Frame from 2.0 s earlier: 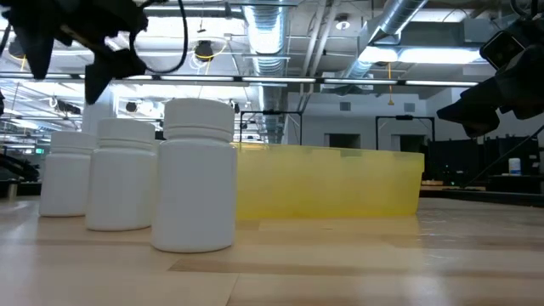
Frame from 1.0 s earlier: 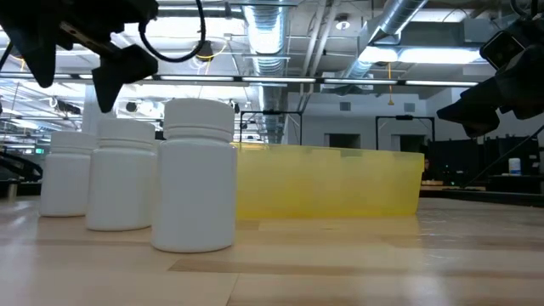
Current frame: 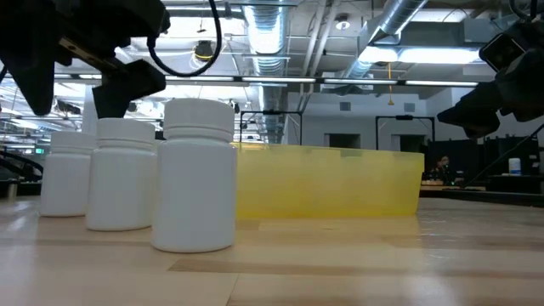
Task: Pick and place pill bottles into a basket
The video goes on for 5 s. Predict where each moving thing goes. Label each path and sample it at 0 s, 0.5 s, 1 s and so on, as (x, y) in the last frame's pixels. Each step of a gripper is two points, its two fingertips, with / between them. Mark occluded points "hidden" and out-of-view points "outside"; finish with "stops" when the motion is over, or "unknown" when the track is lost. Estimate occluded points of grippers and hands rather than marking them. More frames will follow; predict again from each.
white pill bottle: (70, 174) (72, 174) (74, 174) (76, 174) (138, 140) (201, 106) (243, 101) (250, 137) (249, 149) hidden hidden
robot's left gripper: (108, 137)/(43, 117) (105, 160)/(37, 144) (109, 169)/(44, 157) (101, 168)/(61, 162) (99, 107)/(71, 94) (220, 38)/(209, 24) (263, 96)/(257, 90) (259, 130)/(255, 124) (257, 151)/(252, 145) (254, 161)/(249, 156) (254, 162)/(249, 156)

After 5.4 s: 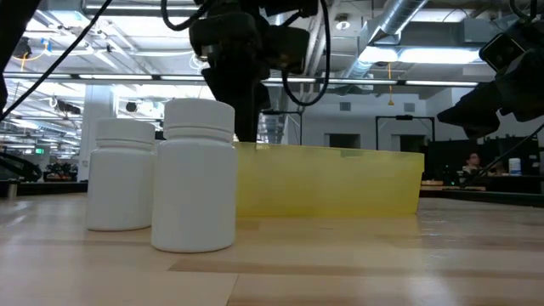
white pill bottle: (167, 173) (167, 173) (167, 173) (167, 173) (167, 173) (167, 173) (167, 173) (167, 173) (167, 173) (167, 161) (167, 145)
robot's left gripper: (251, 153)/(245, 146) (216, 51)/(201, 34) (105, 80)/(81, 75) (120, 124)/(97, 120) (146, 122)/(117, 110) (167, 130)/(141, 117) (167, 146)/(144, 133) (167, 162)/(144, 154) (165, 167)/(144, 161) (163, 165)/(150, 161) (158, 138)/(146, 131)

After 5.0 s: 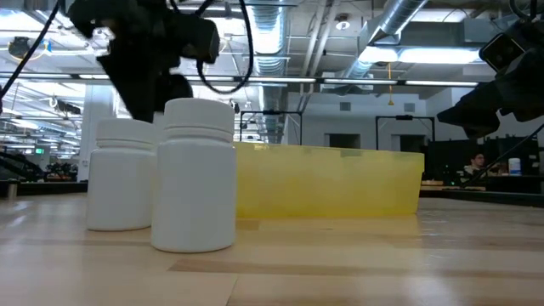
white pill bottle: (167, 145) (196, 93) (209, 103) (221, 112) (227, 124) (228, 135) (228, 142) (225, 153) (225, 158) (225, 158) hidden
robot's left gripper: (158, 138)/(146, 131) (201, 87)/(191, 80) (228, 89)/(219, 83) (228, 104)/(220, 99) (235, 123)/(227, 120) (232, 129)/(223, 126) (233, 134)/(224, 131) (232, 137)/(224, 135) (229, 148)/(220, 146) stops

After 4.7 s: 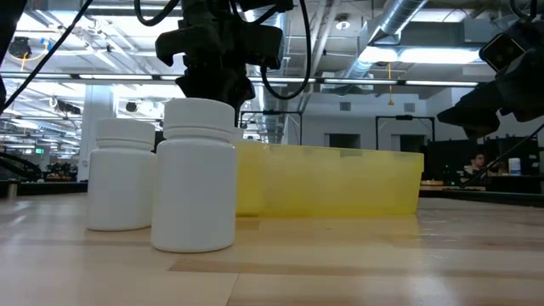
robot's left gripper: (231, 147)/(222, 145) (234, 145)/(222, 142) (232, 104)/(220, 95) (152, 58)/(125, 42) (140, 78)/(106, 57) (151, 83)/(113, 57) (143, 85)/(93, 55) (158, 126)/(95, 108) (161, 159)/(103, 157) (164, 159)/(110, 158) (143, 159)/(106, 156)

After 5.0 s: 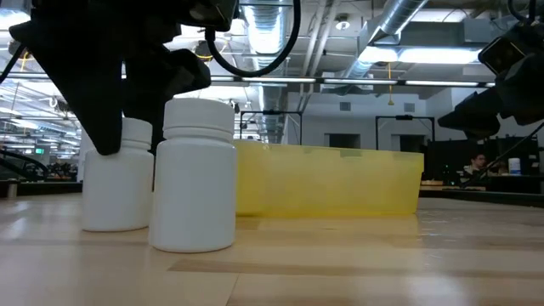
white pill bottle: (119, 175) (170, 89) (225, 30) (288, 75) (314, 102) (324, 117) (328, 131) (323, 139) (324, 151) (325, 157) hidden
robot's left gripper: (143, 159)/(106, 156) (133, 113)/(95, 97) (238, 25)/(227, 12) (298, 61)/(292, 57) (320, 94)/(314, 93) (335, 107)/(330, 105) (335, 123)/(330, 121) (331, 130)/(326, 129) (332, 145)/(328, 143) (332, 150)/(328, 148) (333, 150)/(328, 147)

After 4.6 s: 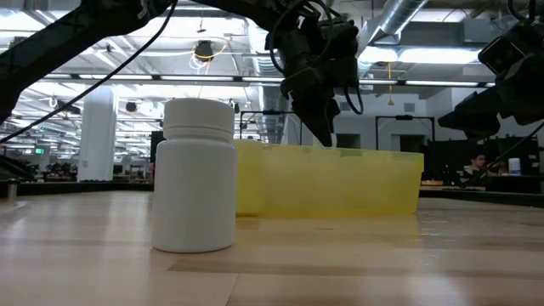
robot's left gripper: (333, 149)/(329, 147) (333, 150)/(328, 147) (332, 150)/(327, 148) (330, 151)/(326, 149) (330, 151)/(325, 150) (331, 150)/(326, 149) (327, 151)/(322, 151) (330, 150)/(325, 151) (331, 150)/(326, 150) (333, 154)/(329, 154) (332, 159)/(327, 159)

